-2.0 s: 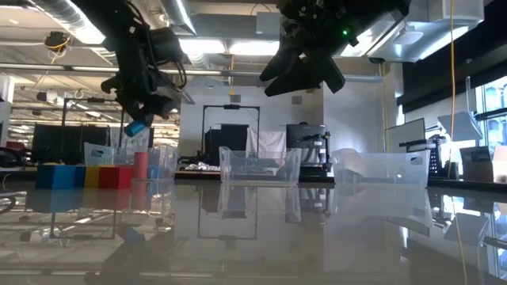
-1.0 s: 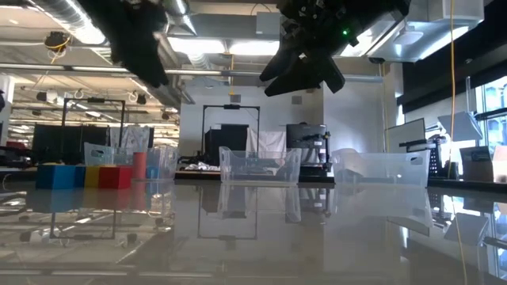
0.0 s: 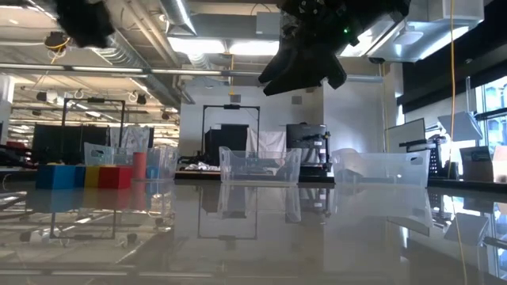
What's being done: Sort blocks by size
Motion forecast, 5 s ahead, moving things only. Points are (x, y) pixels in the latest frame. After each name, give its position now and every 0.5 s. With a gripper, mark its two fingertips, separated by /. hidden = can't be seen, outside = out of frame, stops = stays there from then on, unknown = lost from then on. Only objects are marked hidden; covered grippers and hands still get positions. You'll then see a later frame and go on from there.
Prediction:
yellow cylinder: hidden hidden hidden hidden hidden hidden hidden hidden hidden (28, 59) (72, 67)
robot's left gripper: (102, 48)/(81, 18) outside outside outside outside outside outside outside outside (58, 72)/(33, 69) (123, 69)/(123, 68)

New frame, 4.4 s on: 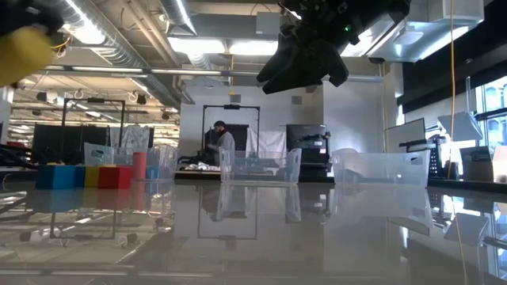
yellow cylinder: (20, 57) (63, 65) (106, 74) (142, 87) (144, 117) (147, 147) (147, 159) stops
robot's left gripper: (24, 84)/outside (119, 65)/(117, 64) (130, 79)/(137, 81) (132, 94)/(139, 97) (141, 116)/(150, 118) (138, 141)/(147, 142) (144, 133)/(157, 134) (173, 107)/(180, 98) (183, 94)/(189, 77) (187, 102)/(191, 87) (188, 101)/(191, 87)
robot's right gripper: (264, 92)/(258, 82) (264, 92)/(258, 82) (264, 93)/(259, 82) (264, 93)/(259, 82) (266, 95)/(260, 84) (266, 95)/(261, 84) (270, 90)/(264, 79) (364, 61)/(334, 60) outside/(461, 65) outside outside

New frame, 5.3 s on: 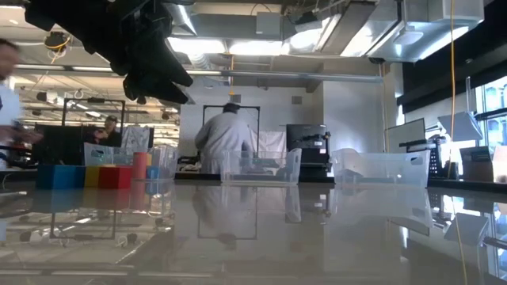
green cylinder: hidden hidden (490, 155) (316, 120) (232, 99) (204, 97) hidden hidden hidden (154, 161) (154, 161)
robot's left gripper: (188, 101)/(191, 87) (188, 101)/(191, 87) (187, 80)/(188, 63) (177, 25)/(174, 2) outside outside stops
robot's right gripper: outside outside outside/(483, 170) (308, 130)/(301, 123) (220, 105)/(222, 99) (192, 103)/(198, 99) (162, 101)/(169, 98) (152, 110)/(160, 107) (151, 117)/(162, 112) (159, 92)/(170, 86) (210, 38)/(212, 31)

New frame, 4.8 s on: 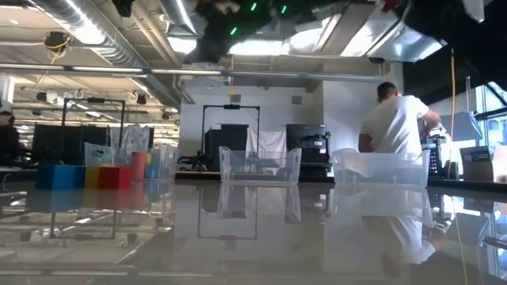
robot's right gripper: (185, 60)/(190, 54) outside outside outside outside outside outside outside stops

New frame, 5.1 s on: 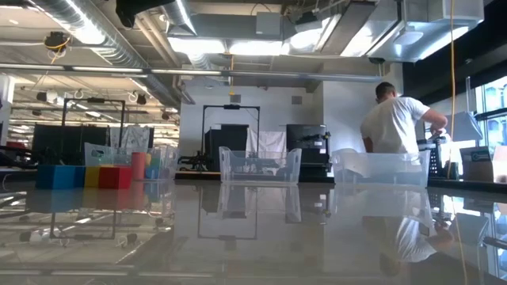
long yellow-green cylinder: hidden hidden hidden (241, 105) (208, 107) (172, 110) hidden hidden (160, 156) stops
robot's left gripper: outside outside outside outside outside outside outside outside outside (172, 23)/(169, 0) (157, 90)/(155, 80)
robot's right gripper: outside outside (334, 130)/(320, 124) (229, 97)/(230, 91) (198, 99)/(204, 95) (162, 103)/(169, 98) (148, 108)/(156, 103) (148, 114)/(162, 106) (189, 102)/(193, 89) (248, 40)/(243, 32) outside

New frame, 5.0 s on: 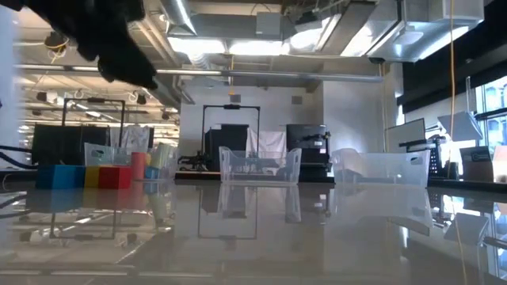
red cube: (115, 177) (116, 177) (117, 177) (117, 177) (154, 154) (203, 123) (225, 126) (239, 138) (238, 167) (237, 174) (237, 174)
robot's left gripper: (157, 90)/(155, 80) (136, 130)/(126, 134) (126, 165)/(115, 175) (125, 183)/(117, 188) (156, 165)/(153, 168) (214, 125)/(219, 124) (236, 126)/(242, 124) (244, 140)/(251, 139) (239, 142)/(251, 141) (226, 119)/(236, 117) (185, 105)/(190, 100)
robot's right gripper: outside (304, 63)/(301, 46) (253, 73)/(260, 58) (246, 76)/(252, 62) (246, 76)/(252, 62) (246, 76)/(252, 62) (246, 77)/(252, 63) (248, 86)/(253, 71) (250, 89)/(254, 73) stops

